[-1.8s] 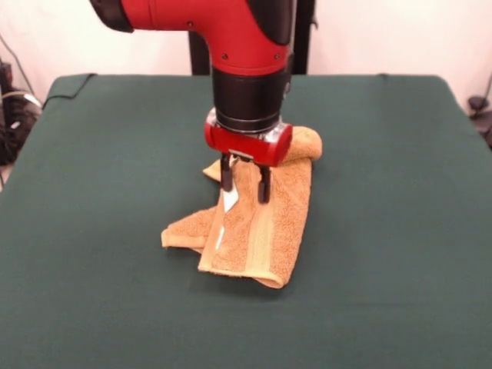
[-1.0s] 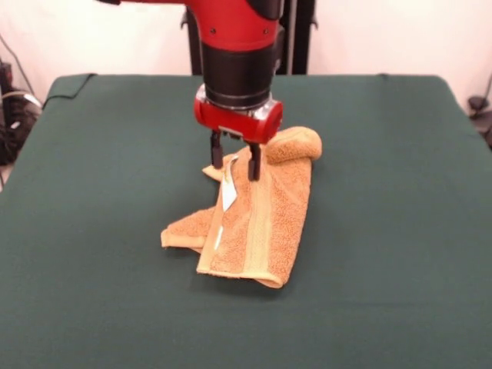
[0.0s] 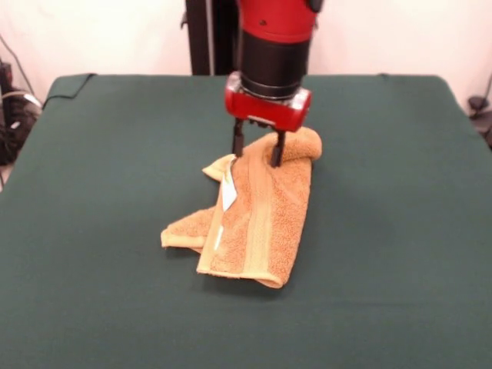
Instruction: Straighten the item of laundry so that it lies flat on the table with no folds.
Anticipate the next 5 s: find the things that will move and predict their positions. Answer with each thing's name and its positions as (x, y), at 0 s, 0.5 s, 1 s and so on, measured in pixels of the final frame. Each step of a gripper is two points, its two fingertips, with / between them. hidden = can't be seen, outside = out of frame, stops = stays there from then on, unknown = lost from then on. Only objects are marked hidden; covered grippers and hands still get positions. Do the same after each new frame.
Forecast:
gripper: (270, 165)/(243, 157) (291, 159)/(264, 150) (258, 147)/(231, 136) (200, 137)/(174, 123) (211, 138)/(184, 124) (239, 145)/(211, 132) (246, 166)/(219, 154) (259, 175)/(233, 164) (257, 175)/(231, 164) (244, 167)/(216, 155) (240, 165)/(212, 153)

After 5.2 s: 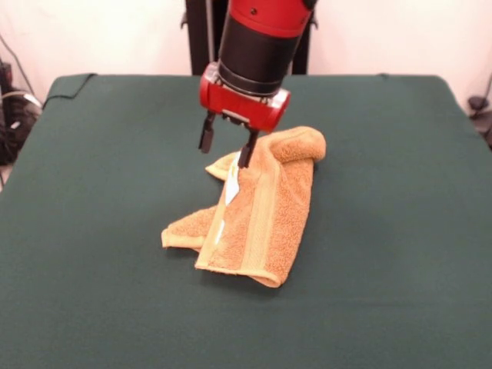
gripper: (236, 165)/(208, 153) (223, 166)/(197, 154) (230, 169)/(204, 157) (230, 169)/(205, 157) (229, 169)/(204, 157) (227, 166)/(200, 154) (228, 166)/(202, 153) (233, 167)/(207, 154) (237, 167)/(210, 154) (259, 182)/(233, 170) (261, 189)/(235, 178)

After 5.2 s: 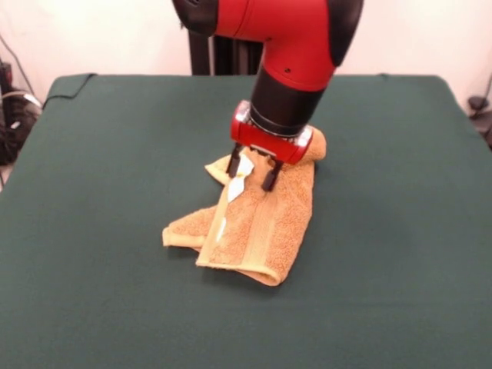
orange towel: (256, 209) (253, 208) (252, 208) (255, 207) (266, 202) (276, 200) (282, 200) (285, 197) (286, 197) (290, 202) (299, 214)
gripper: (260, 189)/(234, 177) (223, 180)/(223, 180) (215, 177)/(215, 177) (235, 170)/(235, 170) (284, 154)/(284, 154) (334, 151)/(334, 151) (342, 165)/(342, 165) (346, 179)/(346, 179) (358, 192)/(358, 192) (369, 210)/(369, 210) (384, 230)/(384, 230)

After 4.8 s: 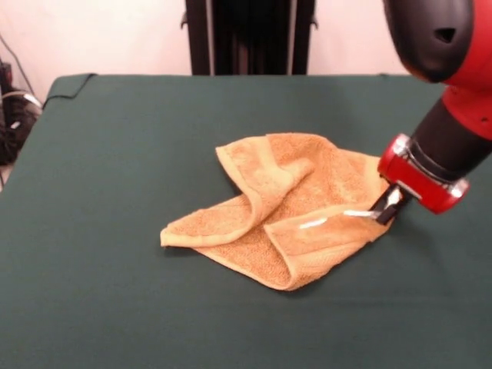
orange towel: (292, 209) (314, 226) (325, 234) (311, 235) (286, 223) (282, 223) (294, 227) (314, 238) stops
gripper: (377, 224)/(377, 224) (422, 256)/(422, 256) (461, 280)/(461, 280) (403, 233)/(403, 233) (299, 204)/(293, 198) (295, 202)/(277, 183) (329, 203)/(307, 185) (353, 204)/(329, 186) (367, 207)/(341, 189) (321, 209)/(299, 191) (285, 214)/(266, 195)

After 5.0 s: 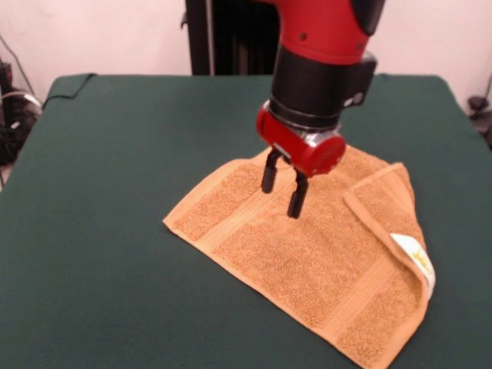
gripper: (285, 214)/(266, 195) (295, 213)/(279, 194) (321, 221)/(301, 203) (384, 224)/(358, 210) (387, 229)/(362, 215) (385, 231)/(359, 217) (332, 221)/(310, 205) (281, 214)/(261, 197) (289, 213)/(270, 196) (311, 215)/(290, 198) (350, 213)/(326, 198)

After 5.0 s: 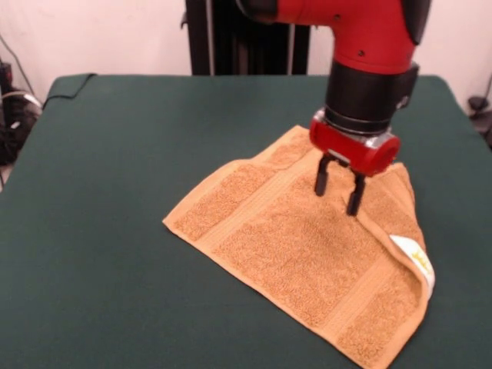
gripper: (344, 213)/(321, 198) (368, 212)/(343, 197) (361, 220)/(338, 204) (356, 223)/(334, 207) (355, 223)/(333, 207) (356, 219)/(334, 203) (361, 209)/(337, 192) (365, 207)/(341, 191) (371, 207)/(347, 191) (369, 214)/(346, 198) (364, 217)/(341, 201)

